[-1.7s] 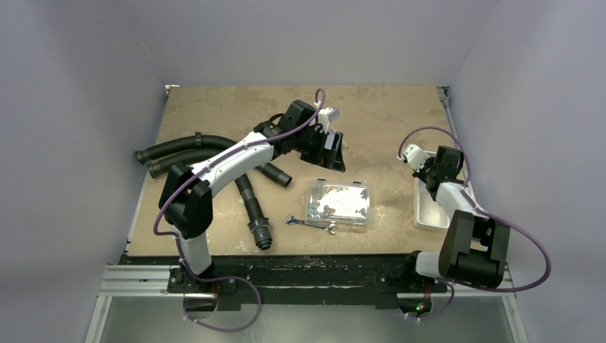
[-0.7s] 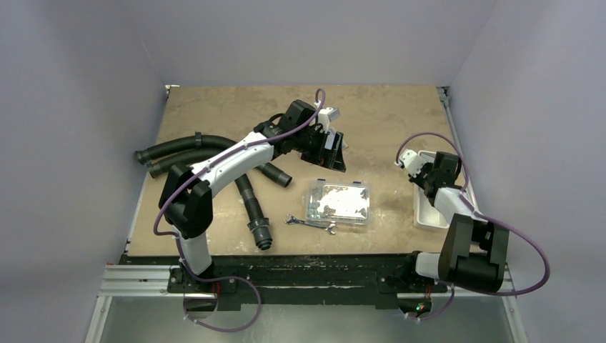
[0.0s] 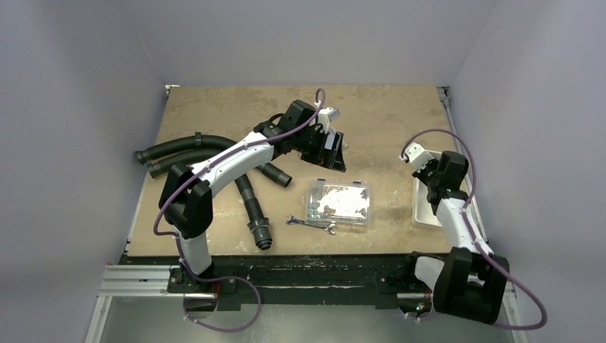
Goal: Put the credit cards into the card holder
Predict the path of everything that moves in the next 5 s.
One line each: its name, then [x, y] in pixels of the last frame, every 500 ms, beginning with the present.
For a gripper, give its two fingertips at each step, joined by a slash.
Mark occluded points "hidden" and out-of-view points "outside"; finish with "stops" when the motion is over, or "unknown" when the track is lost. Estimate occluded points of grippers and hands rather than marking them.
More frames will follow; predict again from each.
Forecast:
grey card with black stripe: hidden [370, 121] [332, 144] [318, 145] [317, 143] [316, 151] [316, 156] [318, 152] [320, 151] stops
robot's left gripper: [326, 163]/[345, 169] [321, 158]/[341, 163] [293, 140]/[307, 133] [307, 143]/[312, 135] [314, 146]/[314, 146] [313, 156]/[314, 155] [313, 156]/[313, 156] [316, 152]/[316, 152] stops
robot's right gripper: [434, 172]/[434, 171] [393, 118]/[393, 118] [329, 150]/[329, 151] [323, 147]/[323, 147] [321, 138]/[325, 142] [326, 129]/[329, 130] [329, 139]/[330, 139] stops

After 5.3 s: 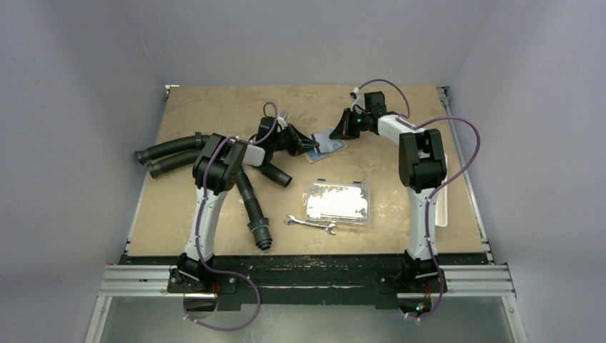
blue card holder: [324, 146] [324, 145] [325, 143] [325, 143] [325, 142] [323, 144] [320, 145] [316, 147] [311, 150] stops
robot's left gripper: [317, 145]/[318, 144] [319, 144]/[319, 143] [320, 143]/[320, 142] [320, 143]/[320, 142] [325, 142]/[326, 140] [321, 146]/[328, 136] [319, 146]/[332, 135] [315, 148]/[330, 134] [306, 152]/[324, 141] [303, 152]/[323, 143] [311, 148]/[332, 142]
robot's right gripper: [332, 137]/[332, 137] [331, 137]/[332, 137] [340, 128]/[342, 130] [336, 133]/[338, 134] [337, 133]/[338, 133] [335, 135]/[336, 135] [334, 136]/[334, 136] [332, 138]/[332, 138] [329, 141]/[330, 141] stops

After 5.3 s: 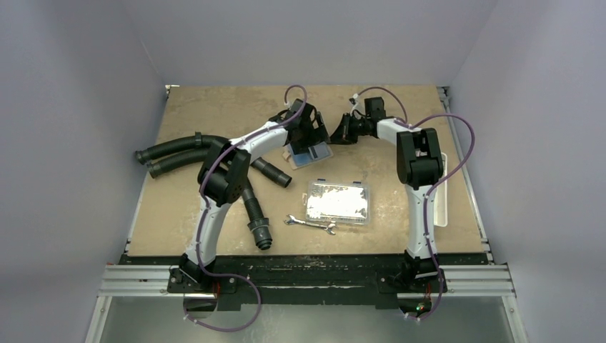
robot's left gripper: [309, 151]/[330, 141] [309, 157]/[330, 148] [317, 156]/[335, 143] [314, 148]/[334, 139] [306, 146]/[328, 141] [297, 138]/[320, 138] [298, 149]/[321, 150] stops
robot's right gripper: [327, 142]/[328, 142] [325, 143]/[325, 143] [326, 142]/[326, 142] [331, 144]/[331, 144] [339, 130]/[344, 132] [380, 106]/[396, 104] [444, 159]/[464, 152] [430, 173]/[444, 159] stops

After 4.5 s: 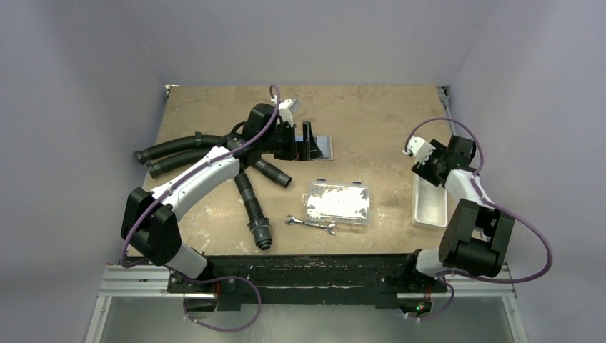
silver credit card: hidden hidden hidden hidden hidden hidden hidden hidden [382, 142] [348, 139] [315, 134]
robot's left gripper: [299, 153]/[322, 155] [299, 154]/[322, 155] [299, 154]/[322, 155] [300, 153]/[322, 154] [300, 154]/[322, 155] [301, 154]/[323, 155] [302, 154]/[323, 155] [302, 154]/[324, 155] [286, 145]/[309, 145] [274, 145]/[295, 139] [292, 143]/[299, 140]
robot's right gripper: [431, 173]/[443, 158] [433, 173]/[443, 160] [433, 170]/[441, 160] [436, 165]/[439, 162] [435, 166]/[435, 166] [435, 170]/[436, 169] [438, 169]/[439, 169] [439, 168]/[439, 168] [402, 150]/[402, 150] [349, 147]/[349, 147] [319, 137]/[319, 137]

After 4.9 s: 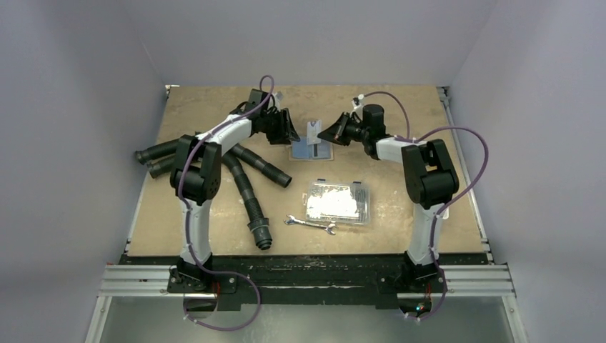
silver credit card: [314, 133] [317, 144] [315, 147] [313, 148] [311, 148] stops
robot's left gripper: [290, 142]/[299, 139] [292, 151]/[294, 150] [291, 151]/[293, 150] [291, 151]/[293, 151] [291, 151]/[293, 151] [292, 151]/[293, 151] [291, 152]/[292, 151] [291, 146]/[294, 145] [292, 154]/[296, 152] [295, 155]/[302, 151] [297, 154]/[305, 150]
robot's right gripper: [320, 135]/[320, 135] [322, 146]/[322, 146] [317, 149]/[317, 149] [315, 151]/[315, 151] [313, 152]/[314, 152] [304, 151]/[305, 152] [305, 151]/[310, 153] [313, 153]/[315, 153] stops

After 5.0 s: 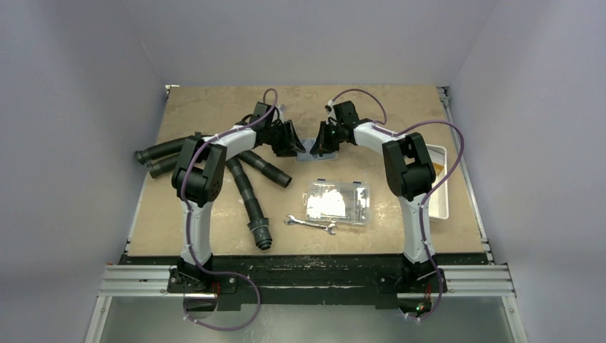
silver credit card: [307, 149] [307, 149] [307, 149] [308, 149] [308, 149] hidden [317, 149] stops
robot's left gripper: [297, 154]/[305, 150] [295, 155]/[306, 150] [296, 155]/[306, 150] [301, 153]/[309, 149] [307, 149]/[318, 146] [310, 149]/[321, 145] [315, 146]/[326, 143] [316, 148]/[328, 144] [304, 135]/[321, 132] [300, 136]/[317, 134] [306, 139]/[322, 136]
robot's right gripper: [312, 152]/[313, 152] [312, 152]/[313, 152] [312, 152]/[313, 152] [312, 152]/[312, 152] [310, 151]/[310, 151] [314, 153]/[315, 153] [324, 145]/[325, 146] [331, 146]/[332, 146] [353, 129]/[361, 130] [409, 102]/[435, 102] [445, 146]/[474, 136]

